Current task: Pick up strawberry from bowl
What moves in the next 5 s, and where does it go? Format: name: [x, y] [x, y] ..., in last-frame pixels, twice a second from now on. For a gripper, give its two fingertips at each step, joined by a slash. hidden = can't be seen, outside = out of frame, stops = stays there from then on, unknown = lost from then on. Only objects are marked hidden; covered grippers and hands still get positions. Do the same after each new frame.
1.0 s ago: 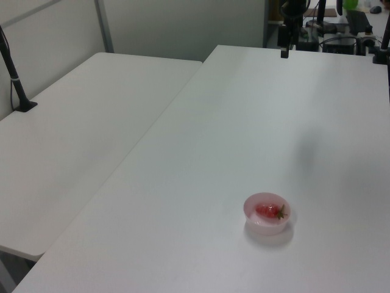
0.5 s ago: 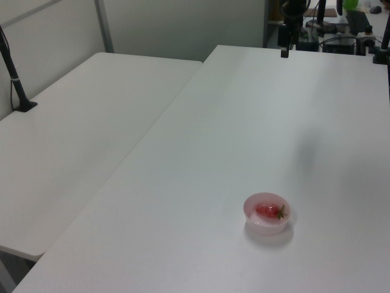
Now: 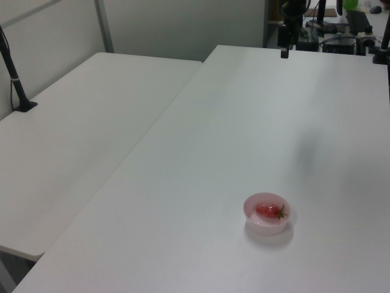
red strawberry: [271, 211] [271, 211] [271, 211] [271, 211] [271, 209] [267, 212] [261, 209] [258, 181] [270, 134] [294, 120] [289, 139]
gripper: [294, 45]/[285, 58] [280, 74]/[276, 88] [265, 146]/[266, 164] [268, 188]/[271, 205] [273, 200]/[278, 218] [277, 208]/[281, 220] [275, 209]/[277, 213] [268, 180]/[268, 181] [281, 131]/[281, 131] [302, 115]/[302, 116] [303, 133]/[302, 135]

